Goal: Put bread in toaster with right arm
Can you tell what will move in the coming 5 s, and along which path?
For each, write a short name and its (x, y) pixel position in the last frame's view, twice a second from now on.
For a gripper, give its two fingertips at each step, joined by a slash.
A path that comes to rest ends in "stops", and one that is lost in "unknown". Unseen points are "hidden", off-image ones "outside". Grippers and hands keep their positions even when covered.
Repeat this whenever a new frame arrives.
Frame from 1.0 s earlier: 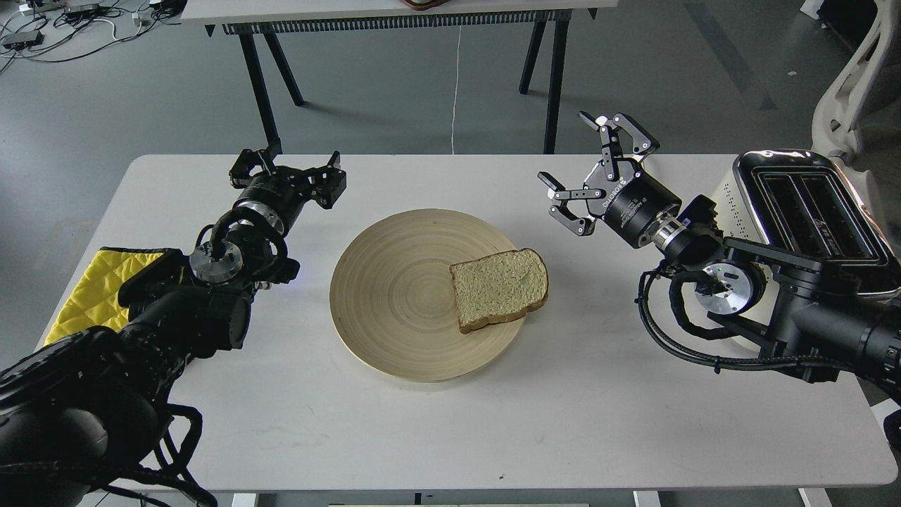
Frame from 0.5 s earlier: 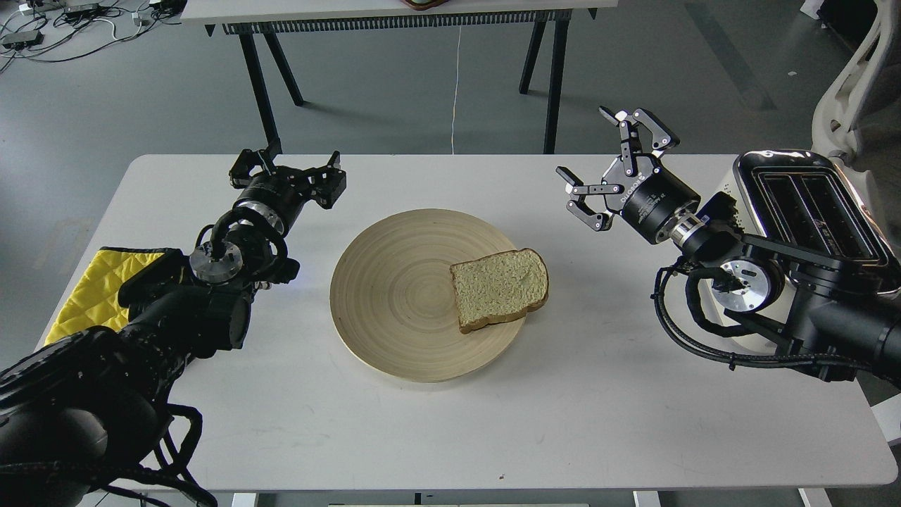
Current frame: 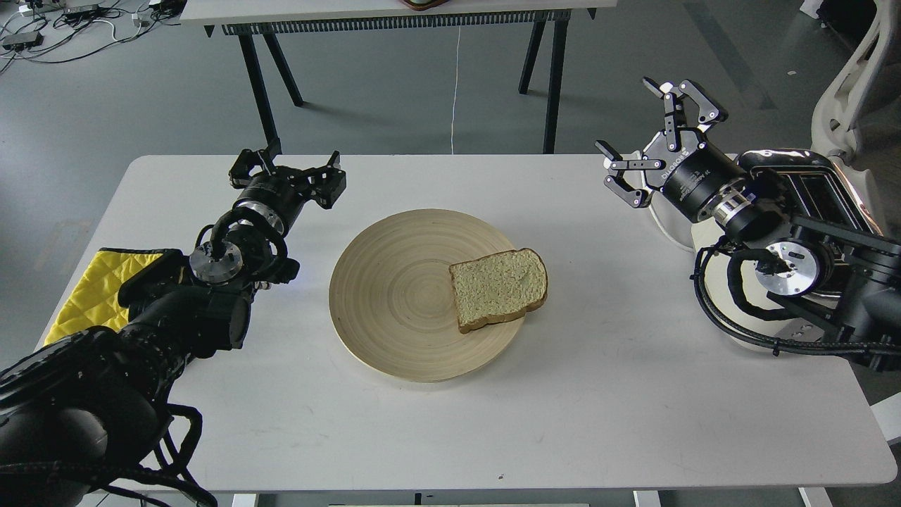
slice of bread: (498, 289) (498, 289) (498, 289) (498, 289) (498, 289) (496, 287) (491, 286) (510, 186) (708, 56) (821, 106) (838, 168)
robot's right gripper: (645, 83)/(603, 140) (586, 103)/(607, 147) (568, 199)/(596, 234) (539, 234)/(560, 270) (534, 249)/(549, 273) (535, 257)/(540, 267) (535, 261)/(535, 261) (560, 154)/(560, 154) (766, 8)/(766, 9) (874, 60)/(875, 61) (888, 113)/(889, 113)

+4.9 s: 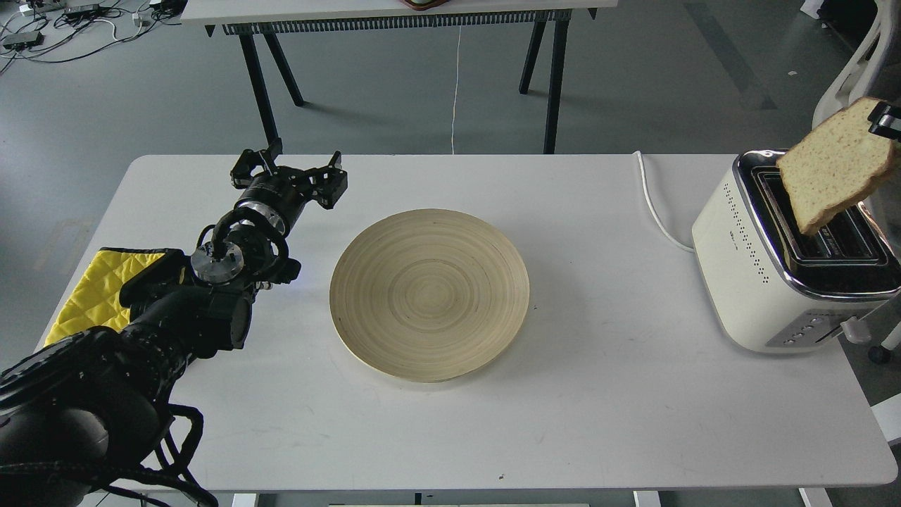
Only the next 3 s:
slice of bread: (838, 165) (839, 182) (820, 200) (805, 213) hidden (805, 213) (805, 213)
robot's right gripper: (887, 111)/(887, 111) (891, 128)/(892, 128) (846, 152)/(891, 164) (816, 132)/(881, 154) (664, 37)/(678, 92) (597, 81)/(564, 137) (598, 116)/(559, 168)

